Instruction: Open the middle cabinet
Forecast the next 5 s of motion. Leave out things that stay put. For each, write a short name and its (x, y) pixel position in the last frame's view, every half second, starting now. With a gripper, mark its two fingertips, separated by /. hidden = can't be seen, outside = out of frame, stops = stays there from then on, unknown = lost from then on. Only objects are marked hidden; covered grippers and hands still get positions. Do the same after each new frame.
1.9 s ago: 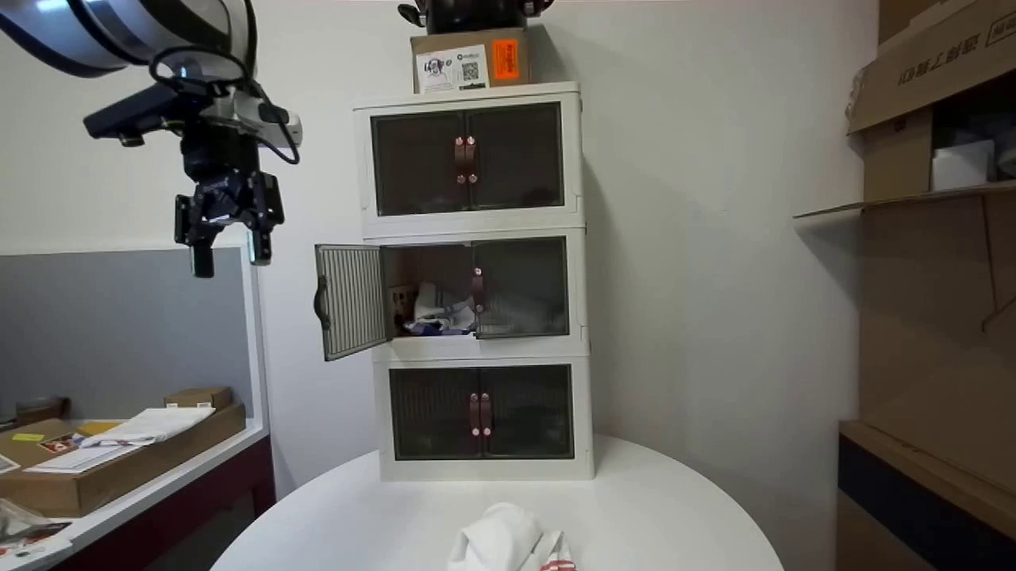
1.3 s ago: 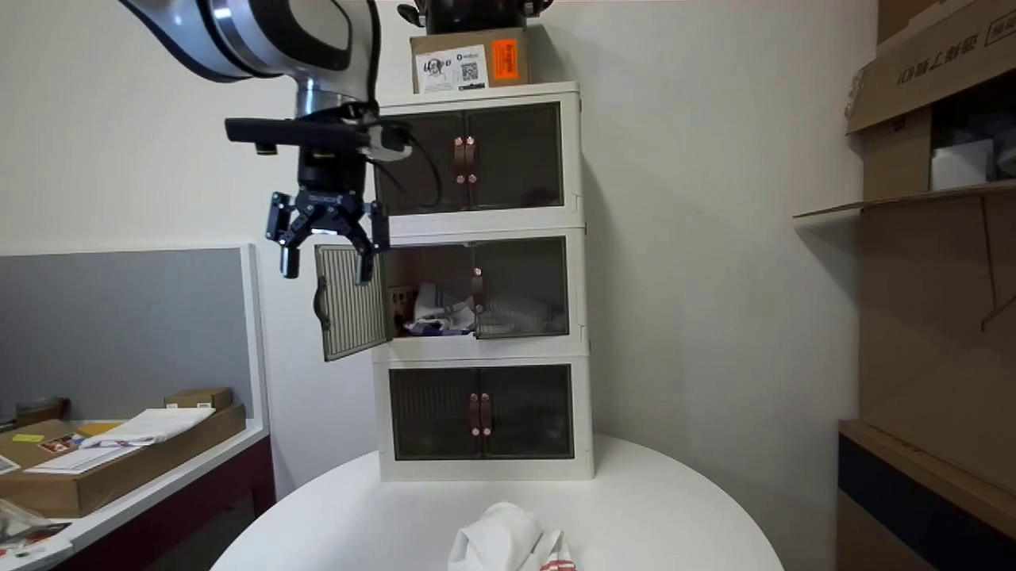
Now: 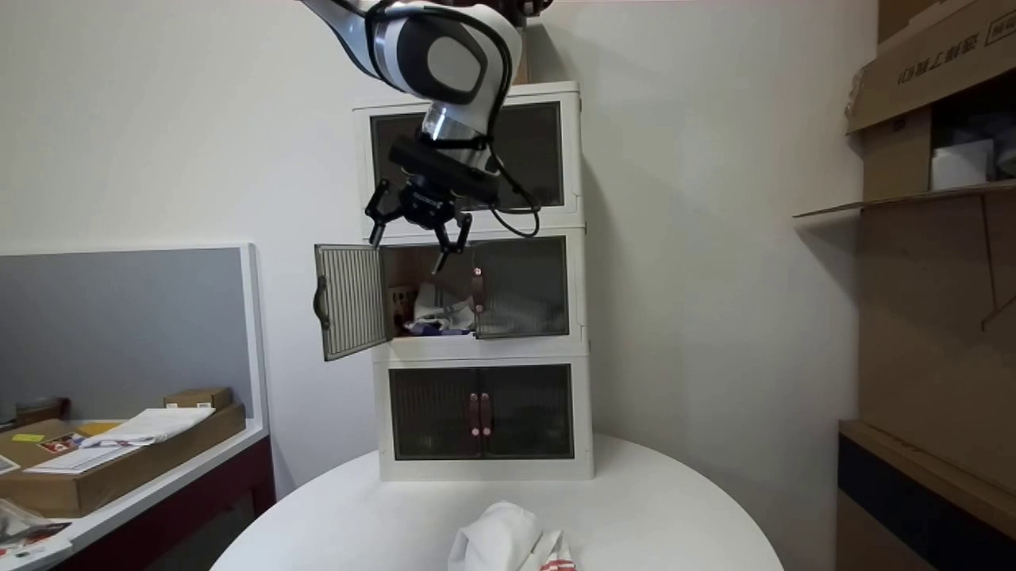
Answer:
gripper: (434, 274)/(379, 253) (469, 296)/(423, 272) (475, 304)/(432, 282) (490, 303)/(448, 287) (506, 301)/(465, 292) (495, 297)/(456, 289) (485, 297)/(453, 290) (476, 297)/(466, 295) (473, 299)/(472, 299) (493, 302)/(483, 300) (516, 288)/(478, 280)

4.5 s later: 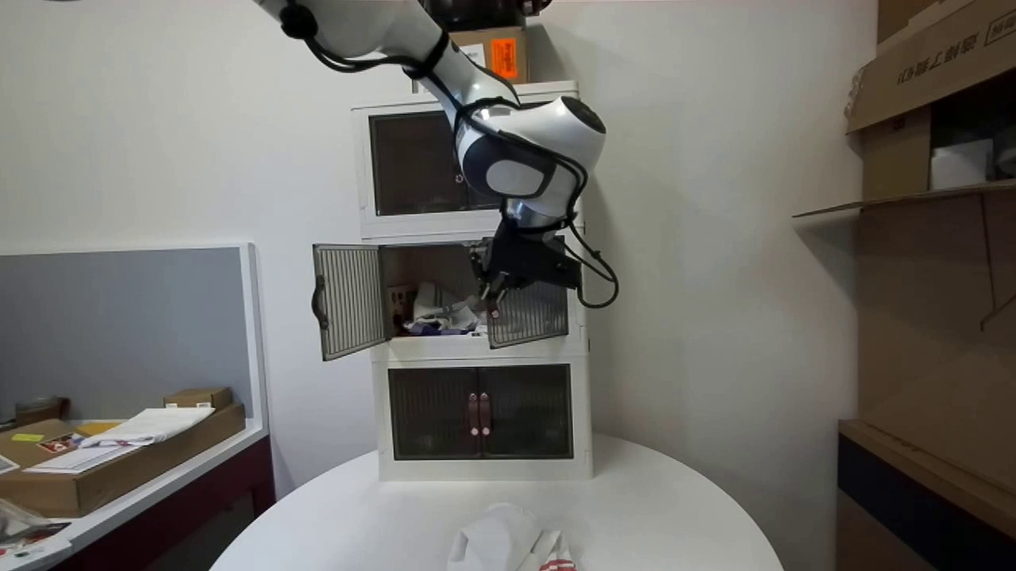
dark translucent cabinet door: (525, 290) (528, 290) (531, 290) (527, 290) (526, 290) (527, 290) (538, 291) (555, 292) (565, 292) (555, 292) (552, 292)
gripper: (495, 302)/(483, 299) (518, 286)/(478, 278) (548, 265)/(499, 257) (534, 247)/(490, 239) (498, 212)/(457, 201) (528, 244)/(488, 241) (551, 260)/(509, 259) (598, 247)/(547, 251) (647, 249)/(589, 257) (597, 221)/(545, 224) (533, 115)/(482, 122)

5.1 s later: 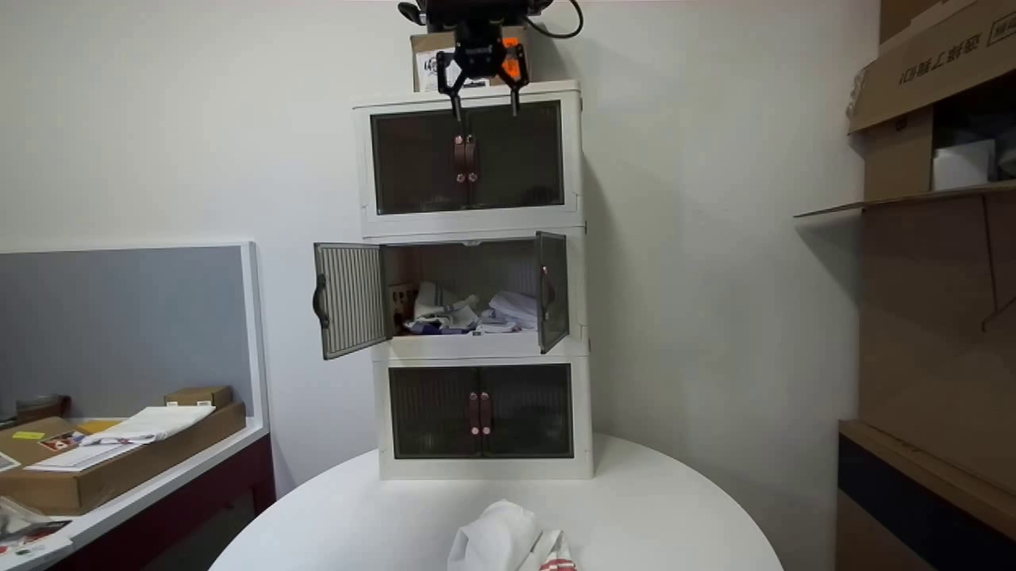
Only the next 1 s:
gripper: (514, 117)/(465, 123) (468, 205)/(421, 206) (473, 260)/(421, 259)

